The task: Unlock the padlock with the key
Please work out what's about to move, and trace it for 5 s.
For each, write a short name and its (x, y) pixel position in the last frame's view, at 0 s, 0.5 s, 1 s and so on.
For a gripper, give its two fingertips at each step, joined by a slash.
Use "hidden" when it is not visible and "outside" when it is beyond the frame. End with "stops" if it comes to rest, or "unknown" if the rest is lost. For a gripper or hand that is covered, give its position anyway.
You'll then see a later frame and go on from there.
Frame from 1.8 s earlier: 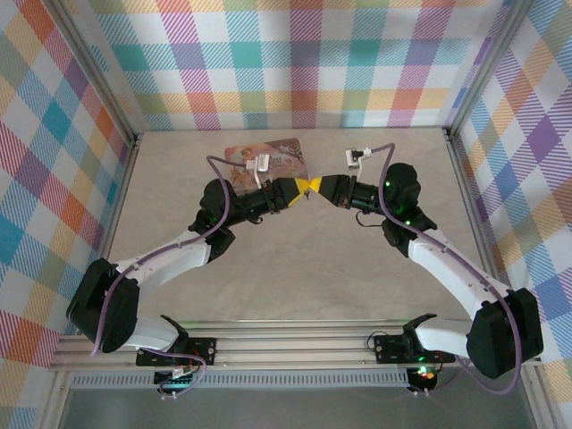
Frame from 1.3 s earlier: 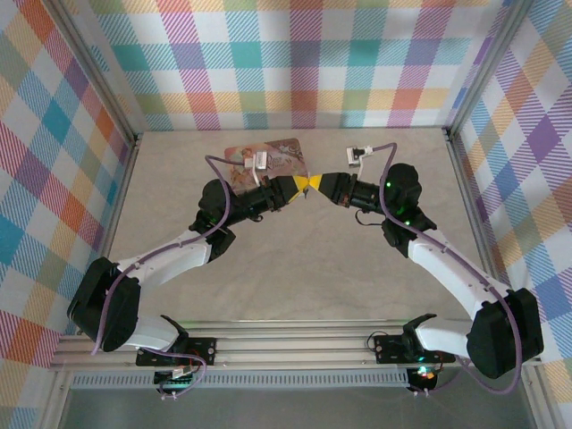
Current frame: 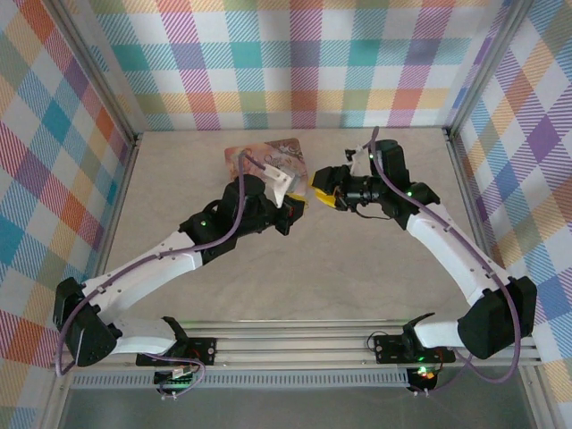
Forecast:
small silver keys on ring: (308, 191) hidden hidden (324, 174) (321, 171) (321, 170) (323, 172) (300, 192) (266, 210) (248, 222) (240, 226)
robot's left gripper: (304, 198)/(304, 198) (309, 198)/(309, 198) (314, 195)/(323, 204) (309, 158)/(313, 157) (316, 163)/(316, 162) (321, 165)/(321, 165) (320, 164)/(320, 164) (296, 181)/(296, 181) (263, 198)/(263, 198) (239, 224)/(239, 224) (237, 227)/(237, 227)
robot's right gripper: (310, 182)/(318, 190) (308, 191)/(312, 195) (315, 188)/(315, 188) (321, 159)/(321, 159) (317, 148)/(318, 148) (317, 148)/(317, 148) (315, 148)/(316, 148) (317, 149)/(323, 152) (284, 190)/(294, 192) (264, 206)/(278, 204) (264, 194)/(279, 192)

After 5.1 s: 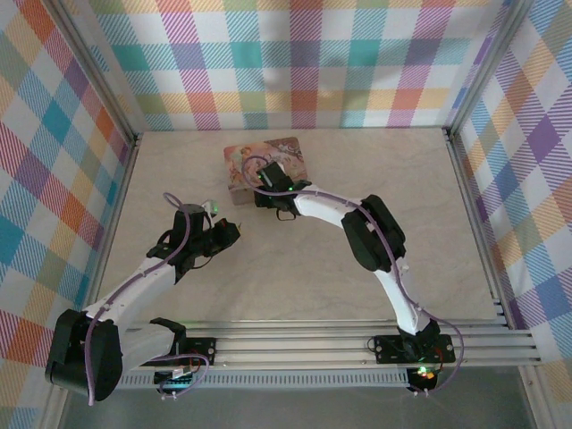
pink illustrated tin box: (266, 171) (265, 168) (268, 168) (282, 181) (300, 195) (307, 195) (314, 195) (315, 194) (317, 194) stops
small silver keys on ring: (240, 226) (240, 226) (240, 226) hidden (283, 230) (288, 229) (293, 227) (298, 223) (303, 218) (305, 215) (309, 214)
robot's left gripper: (237, 227)/(237, 227) (236, 228)/(236, 228) (236, 229)/(236, 228) (259, 223)/(259, 223) (283, 221)/(283, 221) (288, 223)/(288, 223) (292, 224)/(292, 224) (295, 217)/(295, 217) (301, 213)/(301, 213) (302, 210)/(302, 210) (308, 212)/(308, 212)
robot's right gripper: (264, 193)/(279, 191) (267, 190)/(279, 189) (273, 188)/(276, 188) (297, 200)/(300, 200) (319, 225)/(323, 225) (315, 211)/(319, 212) (313, 210)/(316, 211) (312, 207)/(315, 209) (313, 204)/(316, 206) stops

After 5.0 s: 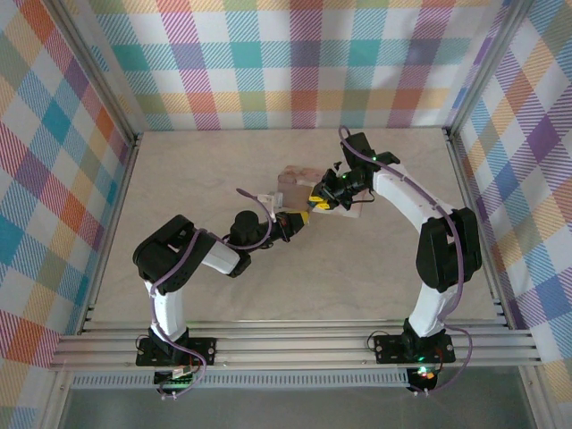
pink illustrated tin box: (320, 191) (322, 193) (324, 195) (325, 199) (322, 204) stops
small teal padlock: (314, 204) (316, 208) (320, 215) (322, 227) (317, 238) stops
small silver keys on ring: (309, 214) (312, 215) (316, 221) (319, 232) (314, 242) (313, 245) stops
robot's left gripper: (308, 212)/(308, 212) (310, 212)/(310, 212) (316, 212)/(316, 212) (319, 232)/(319, 233) (313, 245)/(313, 245) stops
robot's right gripper: (314, 200)/(317, 202) (318, 204)/(320, 206) (320, 204)/(324, 205) (324, 224)/(327, 225) (319, 233)/(322, 235) (317, 234)/(323, 236) (310, 230)/(321, 236) (313, 236)/(327, 244) (315, 234)/(326, 240) (316, 234)/(321, 237) (317, 235)/(321, 237)

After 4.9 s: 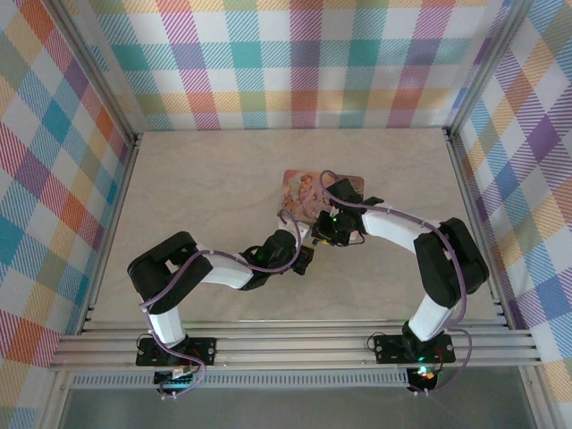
pink illustrated tin box: (322, 205) (322, 207) (322, 212) (322, 210) (323, 209) (324, 210) (326, 214) (329, 215) (333, 216) (340, 224) (347, 224)
small teal padlock: (316, 241) (316, 244) (323, 244) hidden hidden hidden (330, 250) (335, 250) (341, 250) hidden hidden
small silver keys on ring: (314, 247) (316, 249) (319, 248) (320, 250) (321, 252) (322, 254) (323, 256) (329, 256) (338, 256) (349, 265) (361, 261)
robot's left gripper: (314, 248)/(314, 248) (314, 249)/(316, 250) (311, 244)/(318, 249) (309, 247)/(316, 251) (308, 249)/(315, 253) (302, 251)/(309, 255) (293, 246)/(301, 248) (291, 241)/(298, 244) (285, 241)/(293, 243) (277, 236)/(286, 238) (256, 250)/(265, 253)
robot's right gripper: (317, 235)/(321, 237) (319, 237)/(322, 238) (325, 242)/(326, 243) (329, 243)/(334, 245) (327, 241)/(339, 246) (327, 240)/(328, 240) (328, 246)/(328, 246) (338, 253)/(338, 253) (346, 245)/(347, 246) (357, 258)/(357, 258) (370, 246)/(371, 246)

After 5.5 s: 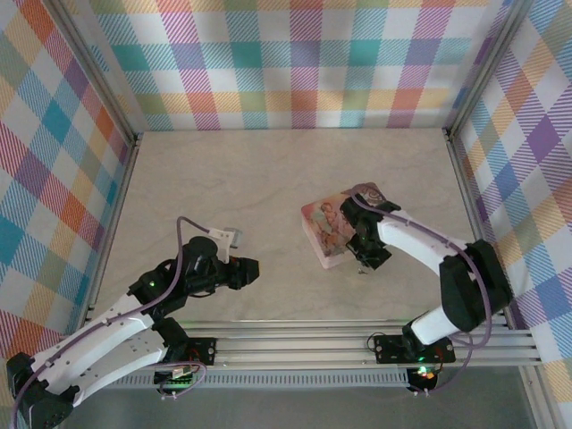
small teal padlock: hidden hidden hidden (365, 256) (368, 252) (371, 256) (375, 252) (376, 255) hidden (276, 161) (295, 163)
small silver keys on ring: (363, 271) (358, 259) (357, 262) (356, 264) (361, 257) (363, 263) (369, 255) (370, 258) hidden (272, 167) (290, 167)
robot's left gripper: (250, 259)/(259, 261) (257, 262)/(266, 265) (286, 249)/(293, 255) (293, 252)/(300, 259) (290, 255)/(296, 262) (284, 259)/(290, 265) (277, 262)/(284, 268) (229, 233)/(259, 248) (196, 236)/(231, 241) (210, 224)/(243, 224) (220, 215)/(252, 215)
robot's right gripper: (370, 257)/(370, 257) (368, 244)/(368, 244) (355, 247)/(355, 248) (370, 258)/(370, 259) (373, 251)/(373, 252) (376, 257)/(377, 258) (382, 250)/(382, 251) (373, 252)/(374, 252) (292, 195)/(293, 195) (285, 159)/(286, 159) (286, 152)/(299, 157)

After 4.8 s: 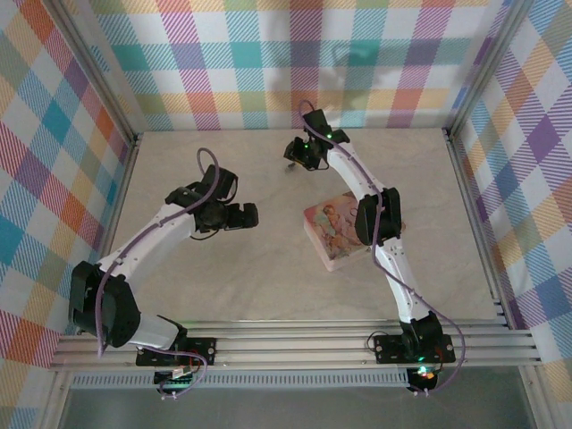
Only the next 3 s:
robot's left gripper: (217, 218)/(249, 217) (218, 194)/(251, 198) (180, 195)/(216, 202) (186, 222)/(218, 226) (185, 217)/(217, 221) (189, 206)/(221, 209) (177, 210)/(208, 209)
robot's right gripper: (290, 155)/(298, 159) (293, 134)/(319, 140) (348, 180)/(381, 179) (392, 210)/(426, 213) (393, 207)/(424, 212) (389, 200)/(419, 203) (388, 200)/(419, 203)

